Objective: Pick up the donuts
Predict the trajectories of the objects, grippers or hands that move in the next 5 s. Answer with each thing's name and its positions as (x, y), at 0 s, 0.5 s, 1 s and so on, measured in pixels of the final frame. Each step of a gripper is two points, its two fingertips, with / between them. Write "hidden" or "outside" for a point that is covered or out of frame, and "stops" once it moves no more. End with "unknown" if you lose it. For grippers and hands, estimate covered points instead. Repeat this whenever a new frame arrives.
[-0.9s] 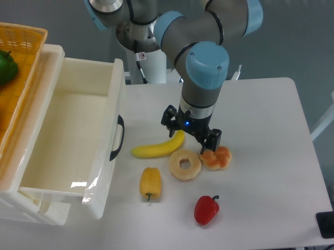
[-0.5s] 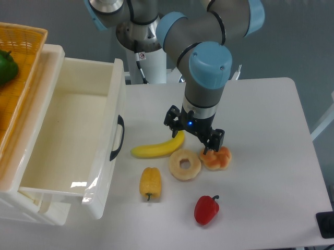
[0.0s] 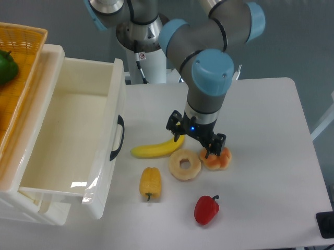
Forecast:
gripper: (205, 153)/(176, 137) (207, 162)/(180, 148) (204, 165)/(179, 150) (206, 175)/(182, 160) (208, 177)/(184, 162) (207, 181)/(184, 166) (208, 180)/(185, 165) (207, 179)/(185, 165) (201, 177)/(188, 169) (195, 173)/(195, 173) (198, 176)/(198, 176)

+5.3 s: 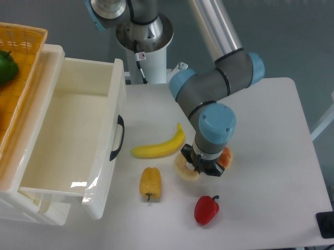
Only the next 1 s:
pale ring donut: (187, 167) (183, 151) (174, 142)
gripper: (199, 170)/(199, 170) (194, 155)/(194, 155) (185, 148)/(185, 148)

